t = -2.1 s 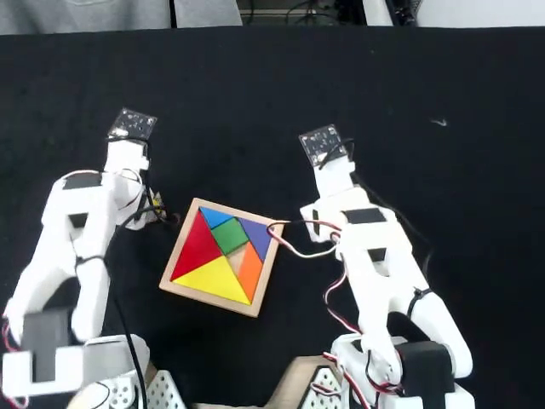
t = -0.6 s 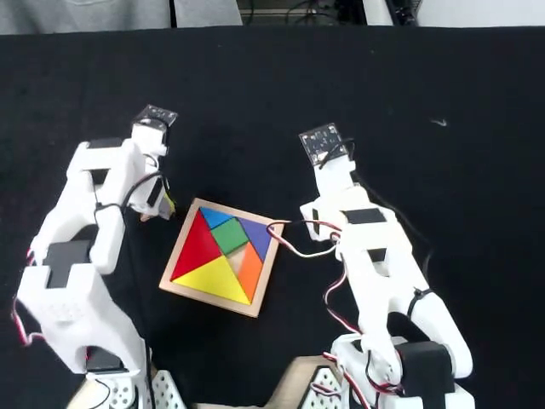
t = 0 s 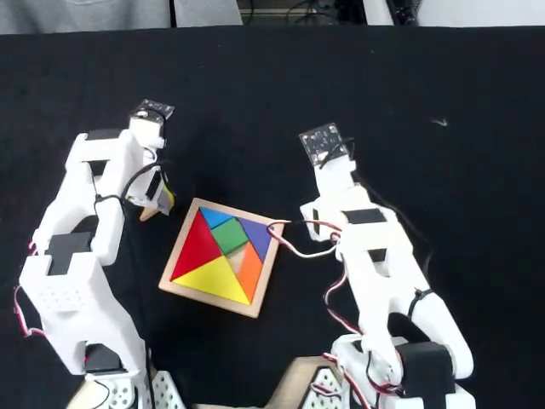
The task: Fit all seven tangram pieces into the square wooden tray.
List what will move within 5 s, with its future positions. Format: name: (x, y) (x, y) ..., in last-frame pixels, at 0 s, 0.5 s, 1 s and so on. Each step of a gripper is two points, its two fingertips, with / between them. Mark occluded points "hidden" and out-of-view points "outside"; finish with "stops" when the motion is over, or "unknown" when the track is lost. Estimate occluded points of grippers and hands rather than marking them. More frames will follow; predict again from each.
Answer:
small tan triangle: (150, 210) (133, 205) (128, 205) (126, 204) (127, 205) (129, 205) (130, 205) (129, 205) (135, 206) (174, 224) (225, 254)
left gripper: (145, 204)/(170, 203) (126, 199)/(147, 191) (125, 202)/(147, 188) (111, 204)/(138, 187) (108, 207)/(135, 187) (114, 210)/(138, 187) (118, 215)/(135, 185) (118, 214)/(134, 191) (123, 210)/(143, 194) (161, 226)/(183, 214) (216, 258)/(235, 249)
right gripper: (334, 234)/(343, 232) (334, 234)/(343, 232) (334, 234)/(343, 232) (334, 234)/(343, 232) (334, 234)/(343, 232) (334, 234)/(343, 232) (334, 234)/(343, 232) (334, 234)/(343, 232) (334, 234)/(343, 232) (350, 233)/(359, 231) (374, 230)/(383, 230)

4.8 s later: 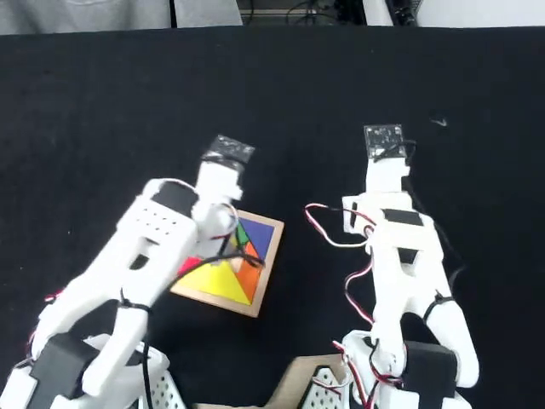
small tan triangle: (221, 251) (232, 259) (238, 260) (233, 262) (234, 262) (235, 260) (236, 259) (236, 258) (237, 257) hidden hidden
square wooden tray: (224, 256) (224, 256) (224, 256) (224, 256) (224, 256) (224, 256) (224, 256) (224, 256) (224, 256) (224, 254) (223, 242)
left gripper: (211, 255)/(231, 245) (222, 263)/(242, 254) (228, 264)/(248, 256) (222, 260)/(240, 251) (220, 258)/(239, 250) (215, 255)/(234, 245) (159, 254)/(176, 244) (103, 253)/(118, 244) (59, 264)/(71, 254) (36, 283)/(47, 273) (41, 268)/(51, 259)
right gripper: (374, 230)/(383, 230) (374, 230)/(383, 230) (374, 230)/(383, 230) (374, 230)/(383, 230) (374, 230)/(383, 230) (374, 230)/(383, 230) (343, 240)/(352, 238) (313, 250)/(321, 245) (268, 282)/(273, 274) (240, 309)/(242, 300) (248, 283)/(252, 275)

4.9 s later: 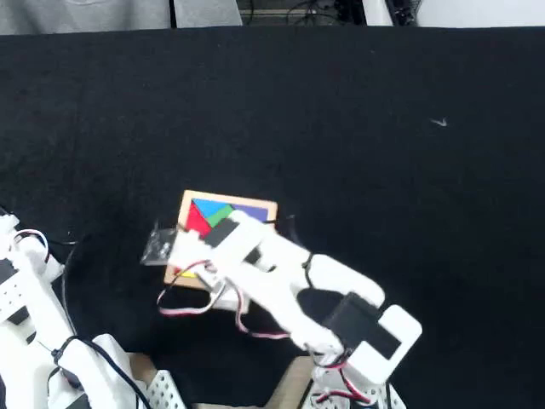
left gripper: (37, 283)/(49, 273) (53, 210)/(62, 203) (68, 136)/(76, 132) (46, 172)/(53, 173) (80, 182)/(87, 182) (98, 205)/(105, 204) (103, 261)/(110, 260) stops
right gripper: (237, 297)/(240, 288) (292, 228)/(299, 222) (347, 160)/(357, 156) (371, 183)/(380, 181) (359, 188)/(367, 187) (336, 204)/(344, 201) (348, 259)/(357, 256) (372, 262)/(381, 262) stops

